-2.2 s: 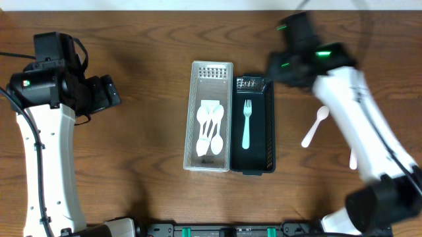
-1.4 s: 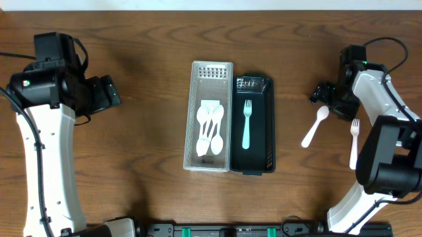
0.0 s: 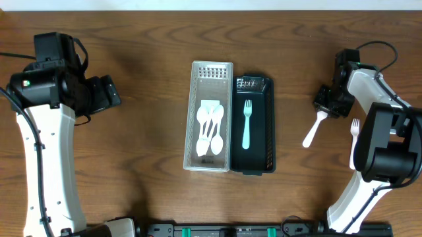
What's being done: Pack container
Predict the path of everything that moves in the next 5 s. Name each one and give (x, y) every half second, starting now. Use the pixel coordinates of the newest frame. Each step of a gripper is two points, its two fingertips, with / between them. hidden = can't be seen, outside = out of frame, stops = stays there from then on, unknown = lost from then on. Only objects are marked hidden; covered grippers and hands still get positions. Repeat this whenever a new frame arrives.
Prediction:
white plastic spoon: (316, 126) (287, 118) (258, 117) (257, 136) stops
robot's right gripper: (320, 111)/(326, 114) (308, 79)/(315, 81) (253, 92)/(261, 93) (246, 102)/(267, 101) (356, 91)/(388, 105) (346, 132)/(375, 146) (341, 133)/(369, 147) (340, 135)/(367, 147) (346, 136)/(362, 144) (351, 138)/(357, 141) (352, 137)/(355, 138)

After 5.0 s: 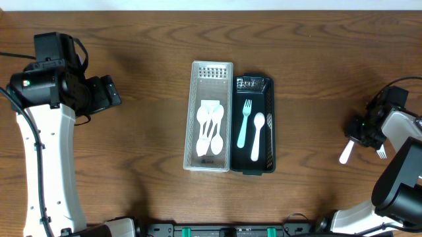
pale pink plastic fork: (352, 140) (315, 100) (288, 94) (269, 110) (254, 123) stops
robot's right gripper: (352, 137)/(355, 138) (325, 96)/(327, 97) (259, 94)/(261, 94) (249, 110)/(261, 110) (298, 68)/(327, 71) (390, 107)/outside (373, 128)/(402, 140) (368, 132)/(395, 143) (368, 131)/(394, 142) (374, 133)/(384, 137) (374, 132)/(378, 134)

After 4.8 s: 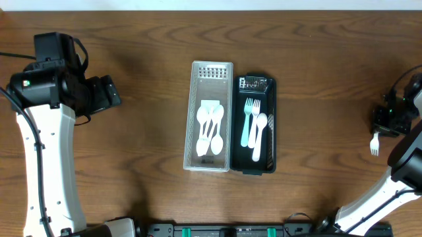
white plastic fork: (377, 132) (377, 130) (370, 122) (315, 74) (257, 105) (253, 118) (252, 117) (252, 117) (250, 116) stops
robot's left gripper: (74, 112)/(111, 98) (74, 112)/(111, 98) (74, 112)/(111, 98) (74, 112)/(111, 98) (74, 112)/(111, 98) (74, 112)/(111, 98) (74, 112)/(111, 98) (74, 112)/(111, 98) (74, 112)/(111, 98) (74, 112)/(111, 98) (88, 94)/(126, 87)
robot's right gripper: (374, 132)/(379, 134) (374, 132)/(378, 134) (367, 120)/(370, 121) (305, 77)/(308, 77) (256, 105)/(259, 105) (247, 112)/(259, 111) (289, 71)/(295, 71) (295, 105)/(295, 105) (275, 109)/(275, 109) (272, 107)/(272, 107) (283, 64)/(315, 64)

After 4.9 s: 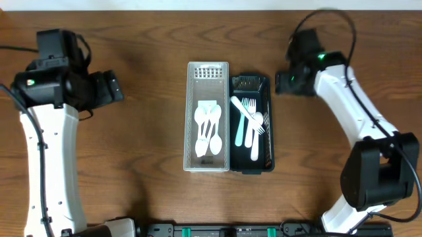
robot's left gripper: (78, 101)/(116, 90) (103, 90)/(142, 89) (91, 117)/(134, 113) (88, 170)/(129, 164) (87, 171)/(129, 165) (87, 171)/(128, 165) (87, 171)/(128, 165) (87, 171)/(128, 165) (87, 171)/(128, 165) (87, 171)/(128, 165) (88, 163)/(128, 156)
robot's right gripper: (279, 81)/(304, 82) (293, 69)/(327, 64) (310, 84)/(349, 82) (303, 146)/(343, 141) (304, 165)/(342, 160) (306, 167)/(344, 164) (313, 146)/(354, 144) (305, 133)/(343, 130) stops

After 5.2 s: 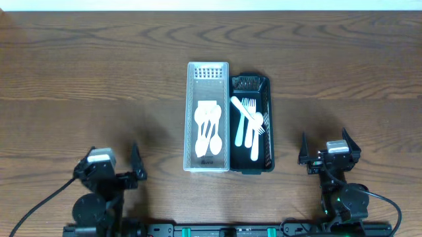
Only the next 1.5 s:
robot's left gripper: (96, 146)/(135, 141) (112, 134)/(147, 133) stops

